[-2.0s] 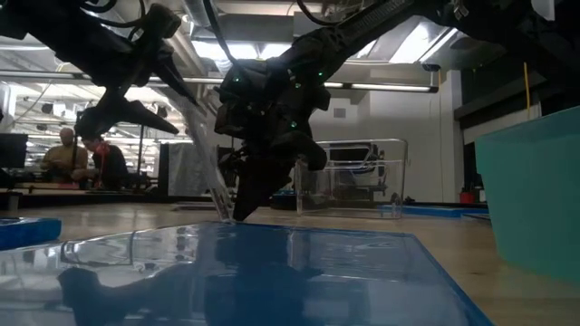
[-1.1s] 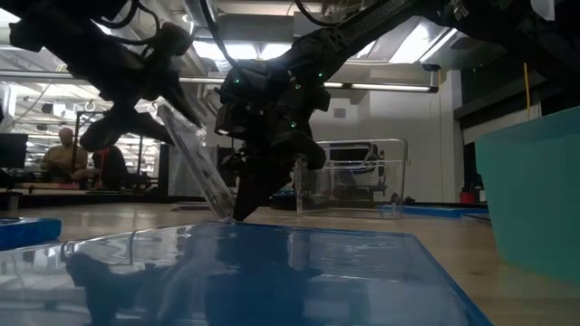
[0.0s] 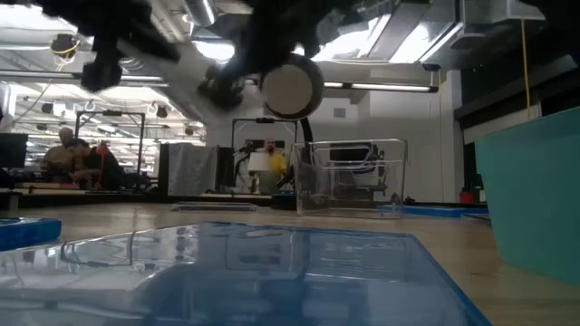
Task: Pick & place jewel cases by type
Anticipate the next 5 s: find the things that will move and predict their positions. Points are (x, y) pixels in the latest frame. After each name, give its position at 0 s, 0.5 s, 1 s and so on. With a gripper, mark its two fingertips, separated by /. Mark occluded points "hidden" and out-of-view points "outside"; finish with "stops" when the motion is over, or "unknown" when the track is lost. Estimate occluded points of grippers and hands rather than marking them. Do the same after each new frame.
clear jewel case with dark tray: (186, 76) (213, 14) hidden hidden hidden hidden hidden hidden hidden hidden hidden
robot's left gripper: (178, 58)/(179, 55) (187, 2)/(188, 0) outside outside outside outside outside outside outside outside (310, 17)/(310, 15)
robot's right gripper: (222, 84)/(222, 84) (325, 9)/(325, 9) outside outside outside outside outside outside outside outside outside

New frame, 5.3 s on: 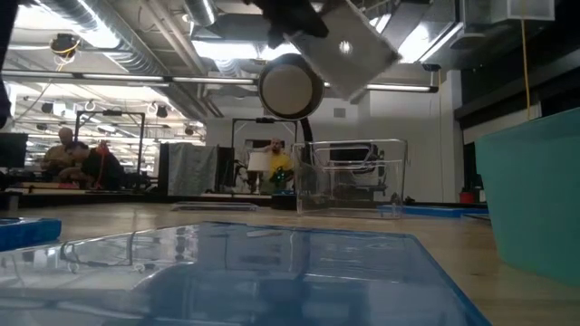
clear jewel case with dark tray: (343, 48) (343, 89) (346, 88) (360, 88) (365, 88) (338, 83) (332, 85) (326, 109) (320, 133) (321, 157) (328, 195)
clear plastic bin: (351, 178) (351, 178) (351, 178) (348, 177) (345, 176) (345, 176) (344, 175) (340, 172) (336, 170) stops
round gooseneck lamp head: (291, 87) (292, 96) (292, 96) (292, 96) (292, 96) (291, 98) stops
robot's left gripper: (327, 37)/(328, 36) (329, 75)/(329, 75) (331, 71)/(330, 71) (335, 69)/(335, 68) (350, 71)/(351, 69) (320, 70)/(320, 69) (317, 68)/(317, 66) (312, 83)/(312, 80) (307, 107)/(307, 104) (311, 127)/(310, 119) (333, 96)/(332, 84)

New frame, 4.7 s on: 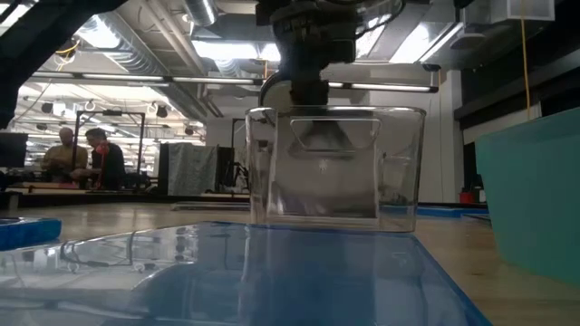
clear jewel case with dark tray: (324, 167) (332, 215) (332, 215) (332, 215) (332, 215) (334, 215) (348, 213) (365, 211) stops
clear plastic bin: (334, 168) (334, 168) (334, 168) (334, 168) (334, 168) (338, 169) (356, 172) (375, 177) stops
robot's left gripper: (322, 120)/(319, 107) (335, 67)/(337, 54) (290, 14)/(292, 2) (230, 53)/(230, 46) (205, 125)/(203, 118) (229, 111)/(228, 111) (302, 130)/(302, 130) (330, 95)/(330, 95) (227, 128)/(227, 128) (201, 188)/(201, 188) (183, 210)/(183, 210)
robot's right gripper: outside outside outside (413, 7)/(412, 8) (406, 8)/(406, 8) (406, 8)/(406, 9) (412, 9)/(412, 9) (418, 6)/(418, 6) (411, 13)/(411, 14) (391, 44)/(390, 44) (385, 38)/(384, 38)

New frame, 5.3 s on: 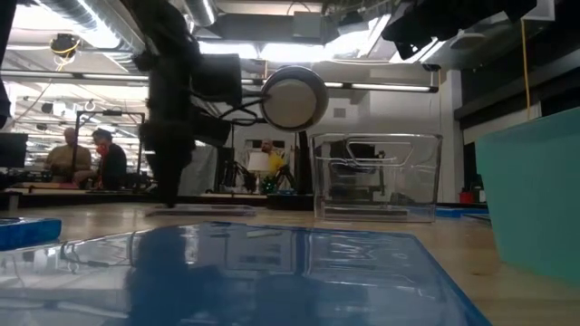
clear jewel case with dark tray: (365, 211) (365, 211) (365, 211) (365, 211) (365, 211) (365, 211) (365, 211) (359, 211) stops
clear jewel case: (201, 210) (199, 211) (196, 211) (193, 213) (177, 217) (137, 220) stops
clear plastic bin: (376, 177) (376, 177) (376, 177) (376, 177) (376, 177) (376, 177) (375, 177) (364, 177) (355, 177) stops
robot's left gripper: (168, 209)/(168, 209) (91, 221)/(91, 221) (153, 184)/(153, 184) (190, 211)/(190, 211) (163, 221)/(163, 221) (162, 188)/(162, 188) (153, 108)/(153, 108) (72, 145)/(72, 145) (69, 143)/(69, 143) (68, 143)/(68, 143) (73, 148)/(75, 144)
robot's right gripper: (384, 38)/(384, 38) (377, 56)/(376, 56) (363, 50)/(363, 50) (374, 45)/(373, 46) (372, 46)/(371, 47) (363, 62)/(363, 63) (301, 125)/(300, 125) (264, 184)/(264, 184) (333, 207)/(333, 207) (259, 134)/(259, 134) (268, 172)/(268, 172)

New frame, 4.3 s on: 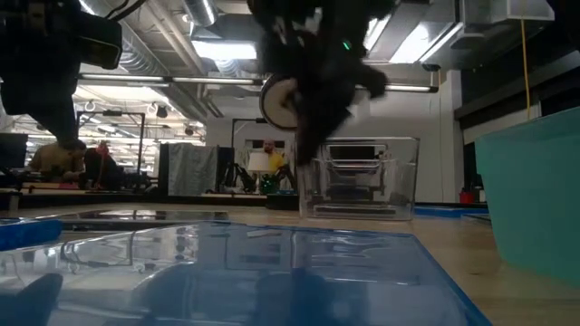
clear jewel case: (136, 220) (136, 220) (136, 220) (136, 220) (136, 220) (158, 221) (163, 218) (169, 209) (174, 193) (180, 178) (179, 164)
robot's left gripper: (72, 143)/(72, 143) (71, 143)/(71, 143) (60, 183)/(70, 170) (63, 199)/(77, 186) (71, 228)/(92, 214) (98, 231)/(122, 212) (114, 222)/(137, 201) (132, 183)/(152, 159) (163, 123)/(179, 92) (171, 151)/(188, 124) (158, 161)/(161, 158)
robot's right gripper: (297, 171)/(297, 171) (266, 154)/(265, 154) (267, 185)/(266, 184) (261, 210)/(261, 210) (257, 229)/(256, 229) (253, 231)/(253, 231) (255, 231)/(254, 230) (261, 233)/(261, 233) (260, 233)/(260, 233) (256, 232)/(256, 232) (260, 224)/(260, 224)

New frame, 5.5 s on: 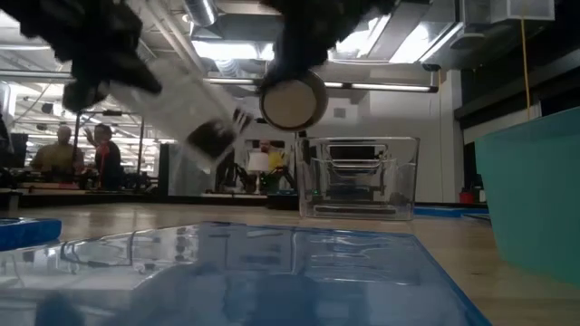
clear jewel case: (179, 112) hidden hidden hidden hidden hidden hidden (358, 2) (349, 24) (355, 95) (361, 136)
round gooseneck lamp head: (294, 99) (294, 99) (294, 99) (294, 99) (294, 99) (294, 99) (294, 99) (294, 99) (294, 99) (298, 100) (316, 104)
robot's left gripper: (159, 93)/(160, 91) outside outside outside outside outside outside outside (337, 11)/(338, 9) (345, 88)/(347, 87) (357, 125)/(358, 124)
robot's right gripper: (257, 92)/(257, 92) outside outside outside outside outside outside outside outside outside outside

